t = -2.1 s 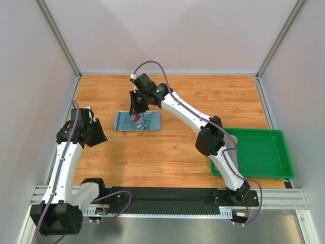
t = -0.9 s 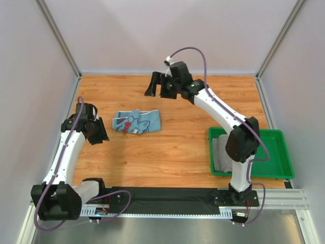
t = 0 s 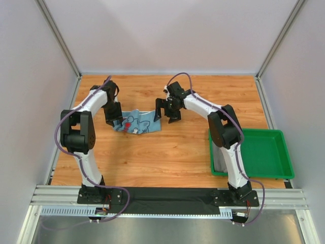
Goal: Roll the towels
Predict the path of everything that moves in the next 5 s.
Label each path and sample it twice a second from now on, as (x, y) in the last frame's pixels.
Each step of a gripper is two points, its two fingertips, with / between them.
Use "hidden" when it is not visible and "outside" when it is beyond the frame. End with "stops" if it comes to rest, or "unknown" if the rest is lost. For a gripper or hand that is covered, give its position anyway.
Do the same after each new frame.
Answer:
blue cartoon-print towel: (137, 122) (137, 122) (137, 122) (137, 122) (136, 122) (136, 124) (138, 121) (141, 119) (138, 121) (134, 123) (127, 124)
robot's left gripper: (115, 126)/(122, 125) (123, 126)/(123, 126) (120, 115)/(120, 115) (114, 127)/(114, 127) (121, 98)/(121, 98) (115, 120)/(115, 120) (123, 104)/(123, 104) (132, 90)/(132, 90) (120, 119)/(120, 119) (111, 120)/(111, 120) (94, 119)/(99, 118)
robot's right gripper: (155, 121)/(168, 123) (158, 125)/(159, 125) (162, 130)/(162, 130) (161, 131)/(161, 131) (162, 132)/(166, 132) (163, 133)/(171, 133) (165, 124)/(174, 125) (177, 117)/(186, 120) (175, 120)/(184, 123) (153, 122)/(162, 123) (144, 126)/(150, 128)

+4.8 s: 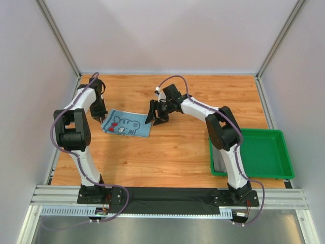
blue cartoon-print towel: (127, 124) (126, 124) (126, 124) (127, 125) (127, 125) (128, 125) (128, 125) (131, 129) (135, 134) (138, 136) (145, 139)
robot's left gripper: (101, 122)/(102, 122) (95, 117)/(100, 115) (113, 123)/(116, 122) (132, 124)/(134, 124) (147, 132)/(150, 133) (143, 134)/(149, 136) (144, 138)/(144, 138) (148, 145)/(148, 145) (150, 149)/(150, 149) (152, 149)/(152, 149) (156, 152)/(156, 152)
robot's right gripper: (146, 123)/(153, 125) (144, 127)/(150, 129) (149, 128)/(153, 130) (153, 134)/(159, 135) (180, 124)/(191, 126) (183, 127)/(193, 129) (180, 129)/(191, 131) (169, 132)/(179, 138) (154, 134)/(163, 139) (157, 139)/(157, 139) (166, 133)/(177, 137)

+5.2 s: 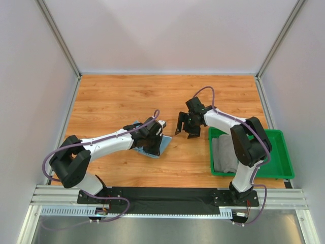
robot's left gripper: (159, 154)/(159, 154) (167, 156)/(167, 156) (170, 161)/(170, 161) (167, 159)/(167, 159) (162, 160)/(162, 160) (161, 161)/(161, 161) (161, 161)/(161, 161) (159, 160)/(159, 160) (150, 162)/(154, 160) (160, 154)/(164, 154) (160, 159)/(163, 159)
robot's right gripper: (176, 134)/(187, 137) (178, 132)/(190, 134) (175, 136)/(185, 138) (173, 138)/(181, 140) (171, 145)/(174, 145) (165, 150)/(167, 150) (162, 149)/(163, 149) stops

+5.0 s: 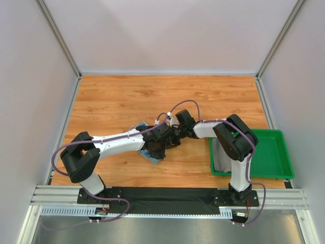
blue cartoon-print towel: (148, 142) (148, 142) (147, 142) (146, 141) (145, 141) (141, 142) (153, 151) (159, 153) (159, 152) (158, 150) (157, 149)
robot's left gripper: (160, 158)/(163, 159) (155, 157)/(159, 158) (153, 157)/(157, 158) (152, 158)/(160, 160) (151, 159)/(153, 160) (145, 162)/(145, 162) (165, 165)/(165, 165) (173, 165)/(173, 165) (171, 161)/(171, 161) (171, 158)/(171, 158) (170, 156)/(170, 156)
robot's right gripper: (160, 149)/(161, 149) (160, 149)/(161, 149) (160, 149)/(160, 149) (160, 148)/(160, 148) (164, 141)/(164, 142) (171, 139)/(171, 140) (180, 140)/(186, 142) (179, 144)/(186, 146) (176, 150)/(183, 152) (173, 153)/(179, 156) (170, 149)/(174, 152)

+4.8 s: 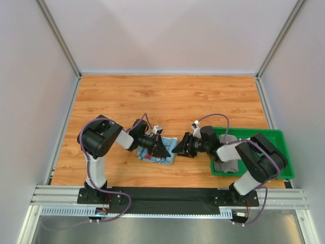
robot's left gripper: (170, 157)/(170, 157) (170, 156)/(170, 156) (166, 158)/(168, 156) (161, 150)/(164, 150) (164, 158)/(167, 159) (164, 161)/(167, 161) (163, 161)/(166, 161) (165, 162)/(168, 163) (164, 155)/(167, 156) (164, 152)/(166, 153) (171, 162)/(174, 163)
robot's right gripper: (172, 151)/(176, 153) (170, 148)/(172, 150) (170, 150)/(170, 150) (169, 148)/(169, 148) (170, 152)/(170, 152) (170, 152)/(171, 152) (170, 150)/(182, 152) (168, 149)/(173, 150) stops

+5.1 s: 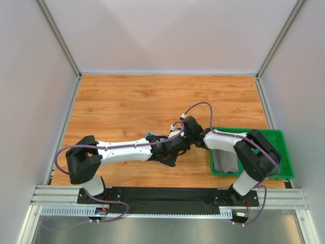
blue cartoon-print towel: (159, 148) (159, 147) (158, 145) (157, 147) (155, 148) (154, 150) (150, 153) (147, 156) (145, 157) (145, 155) (149, 151)
robot's left gripper: (170, 162)/(173, 163) (166, 161)/(173, 164) (164, 156)/(170, 159) (163, 154)/(164, 154) (162, 154)/(162, 154) (159, 159)/(159, 159) (156, 163)/(156, 163) (154, 166)/(154, 166) (154, 165)/(154, 165) (155, 165)/(155, 165) (151, 158)/(154, 158)
robot's right gripper: (171, 149)/(171, 149) (171, 149)/(171, 149) (171, 149)/(171, 149) (169, 148)/(169, 148) (168, 147)/(172, 148) (169, 143)/(175, 144) (179, 139)/(184, 141) (172, 150)/(176, 152) (160, 153)/(164, 155) (156, 154)/(157, 155) (161, 150)/(161, 150)

